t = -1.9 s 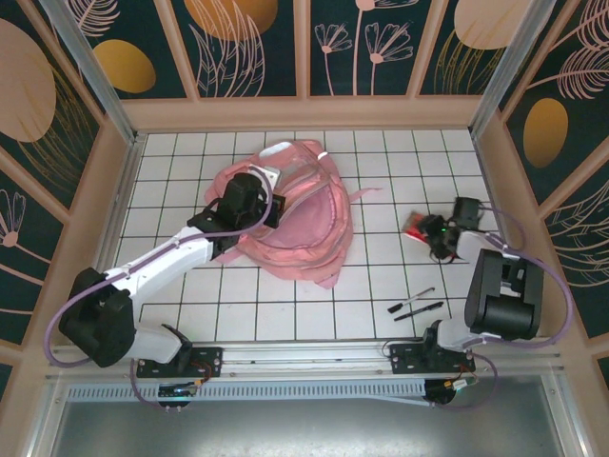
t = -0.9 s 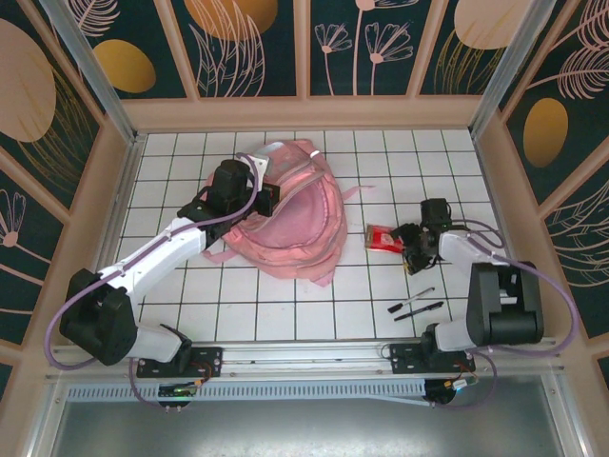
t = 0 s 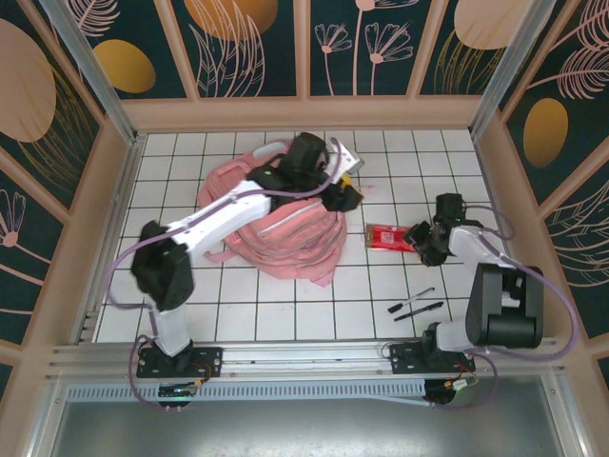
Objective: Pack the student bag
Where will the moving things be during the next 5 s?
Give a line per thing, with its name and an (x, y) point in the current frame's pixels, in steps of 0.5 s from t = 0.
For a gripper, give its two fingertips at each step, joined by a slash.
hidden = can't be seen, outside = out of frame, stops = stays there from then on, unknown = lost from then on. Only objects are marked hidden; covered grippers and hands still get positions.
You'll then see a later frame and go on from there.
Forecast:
pink backpack: (276, 208) (276, 208) (276, 208) (275, 209) (274, 209) (274, 209) (274, 209) (274, 209) (285, 210) (298, 211) (305, 211)
red flat box: (394, 238) (394, 238) (392, 242) (390, 244) (387, 243) (385, 238) (395, 222) (405, 206) (377, 204) (340, 206) (318, 208)
robot's left gripper: (350, 183)/(360, 196) (381, 197)/(392, 209) (377, 227)/(385, 235) (362, 243)/(371, 248) (371, 245)/(381, 247) (367, 245)/(377, 246) (366, 243)/(375, 244) (311, 202)/(331, 217) (286, 222)/(286, 222) (301, 175)/(302, 175) (315, 173)/(315, 173)
robot's right gripper: (406, 242)/(418, 255) (416, 242)/(421, 250) (415, 231)/(419, 236) (409, 228)/(419, 238) (401, 243)/(408, 249) (391, 236)/(397, 241) (383, 237)/(384, 238) (406, 206)/(407, 208) (397, 210)/(398, 212) (336, 219)/(337, 220) (299, 196)/(300, 197)

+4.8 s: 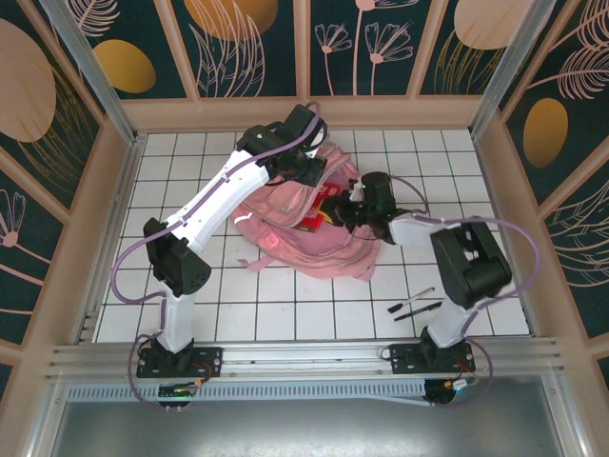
pink backpack: (305, 211) (304, 210) (303, 209) (300, 205) (300, 205) (301, 206) (301, 206) (298, 205) (295, 203) (299, 204) (306, 206)
robot's left gripper: (312, 173)/(312, 173) (312, 171)/(312, 171) (305, 174)/(306, 174) (309, 188)/(309, 188) (310, 185)/(311, 185) (310, 182)/(310, 182) (305, 178)/(305, 178) (281, 164)/(312, 170) (249, 183)/(275, 184) (258, 221)/(280, 223) (271, 236)/(279, 259)
robot's right gripper: (318, 210)/(318, 211) (286, 188)/(288, 192) (303, 193)/(313, 209) (334, 218)/(345, 227) (323, 223)/(325, 224) (301, 197)/(301, 198) (305, 192)/(316, 208) (371, 216)/(384, 232) (343, 224)/(347, 227) (352, 180)/(357, 184) (340, 208)/(350, 213)

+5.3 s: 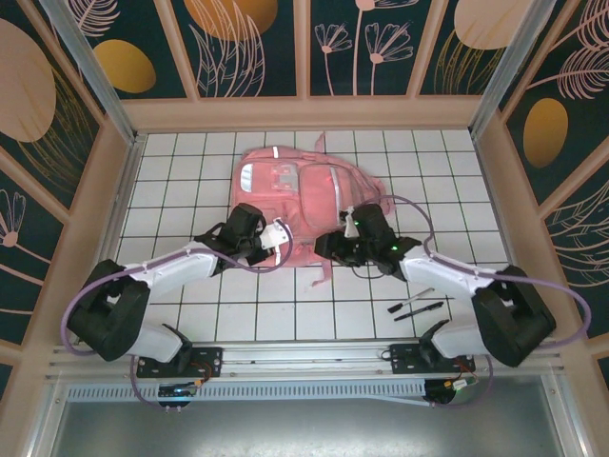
pink backpack: (305, 205) (307, 206) (307, 206) (311, 196) (311, 197) (312, 198) (313, 198) (310, 197) (303, 191) (296, 185) (295, 185)
robot's left gripper: (269, 237)/(270, 239) (278, 234)/(278, 234) (266, 231)/(277, 261) (270, 226)/(274, 235) (273, 214)/(280, 235) (276, 218)/(277, 218) (279, 227)/(279, 227) (278, 227)/(278, 227) (266, 224)/(266, 224) (253, 195)/(259, 205) (252, 191)/(264, 205)
robot's right gripper: (314, 249)/(323, 253) (294, 238)/(306, 240) (306, 251)/(319, 253) (304, 247)/(316, 249) (307, 242)/(320, 245) (304, 242)/(317, 245) (303, 230)/(318, 234) (310, 229)/(311, 230) (350, 234)/(350, 234) (328, 236)/(339, 237) (319, 223)/(331, 224)

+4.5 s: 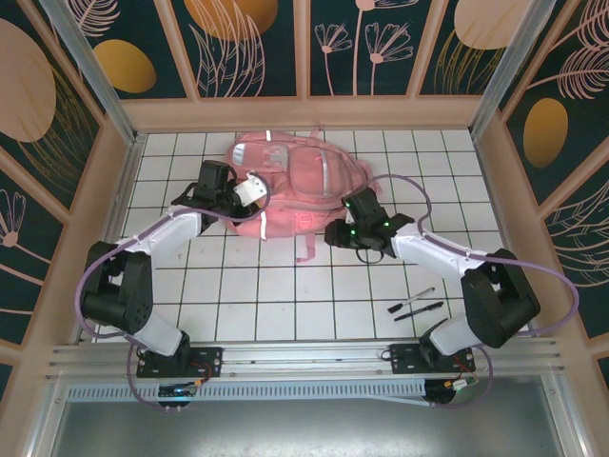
pink backpack: (296, 185) (295, 185) (295, 186) (295, 186) (295, 187) (297, 190) (296, 191) (296, 194) (300, 201) (316, 200) (314, 202)
robot's left gripper: (253, 195)/(259, 205) (252, 191)/(264, 205) (276, 199)/(288, 219) (284, 200)/(289, 217) (287, 207)/(287, 207) (287, 209)/(287, 209) (285, 207)/(285, 208) (281, 212)/(281, 212) (275, 219)/(275, 219) (242, 168)/(262, 180) (259, 213)/(274, 208)
robot's right gripper: (328, 237)/(339, 238) (319, 223)/(331, 224) (321, 224)/(327, 225) (331, 226)/(340, 229) (324, 222)/(337, 226) (320, 221)/(335, 223) (320, 226)/(334, 226) (328, 228)/(328, 228) (335, 240)/(335, 240) (307, 251)/(307, 250) (298, 251)/(298, 251)

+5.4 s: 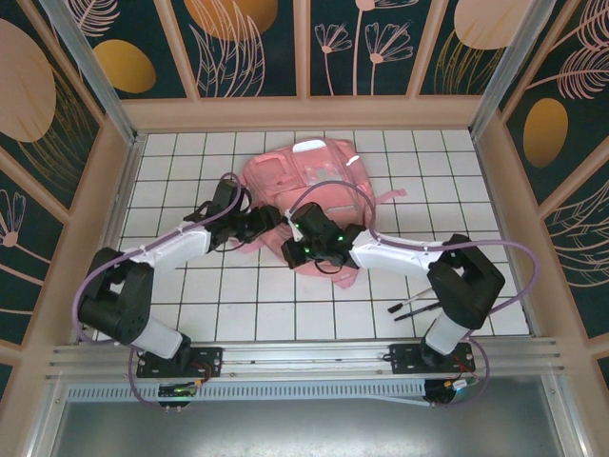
pink backpack: (309, 204) (311, 202) (304, 201) (293, 198) stops
robot's left gripper: (266, 229)/(280, 220) (270, 216)/(270, 216) (262, 211)/(262, 211) (224, 189)/(236, 185) (231, 223)/(244, 216) (241, 225)/(241, 225) (242, 220)/(242, 220) (233, 212)/(233, 212) (228, 186)/(235, 183) (221, 223)/(233, 214) (232, 220)/(243, 211)
robot's right gripper: (285, 252)/(286, 252) (292, 248)/(293, 248) (326, 246)/(326, 246) (280, 245)/(280, 245) (265, 248)/(266, 248) (266, 254)/(270, 252) (266, 248)/(266, 248) (299, 249)/(300, 249) (296, 243)/(296, 243) (263, 243)/(263, 243) (262, 245)/(262, 245)

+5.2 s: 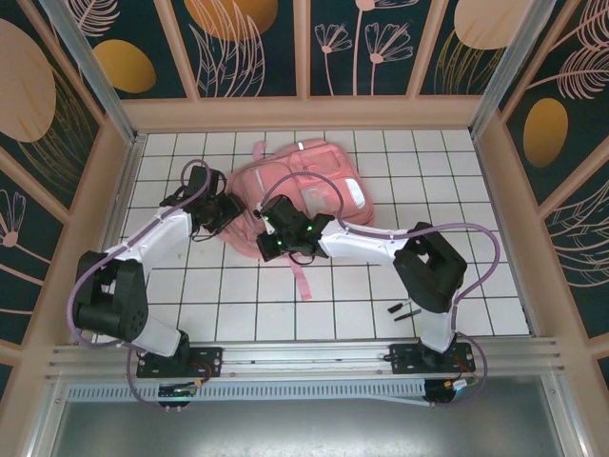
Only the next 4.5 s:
pink backpack: (294, 200) (293, 202) (294, 201) (295, 200) (295, 200) (292, 198) (298, 205) (301, 209) stops
robot's left gripper: (229, 220)/(240, 209) (238, 215)/(239, 215) (234, 213)/(234, 213) (240, 215)/(251, 213) (287, 204)/(302, 215) (292, 219)/(292, 219) (310, 211)/(310, 211) (316, 213)/(316, 213) (319, 213)/(319, 213) (323, 207)/(323, 207)
robot's right gripper: (262, 245)/(262, 245) (258, 249)/(258, 248) (310, 248)/(310, 248) (327, 236)/(343, 236) (348, 208)/(367, 211) (340, 218)/(357, 220) (322, 243)/(333, 227) (314, 236)/(319, 224) (300, 245)/(300, 245) (279, 269)/(283, 255)

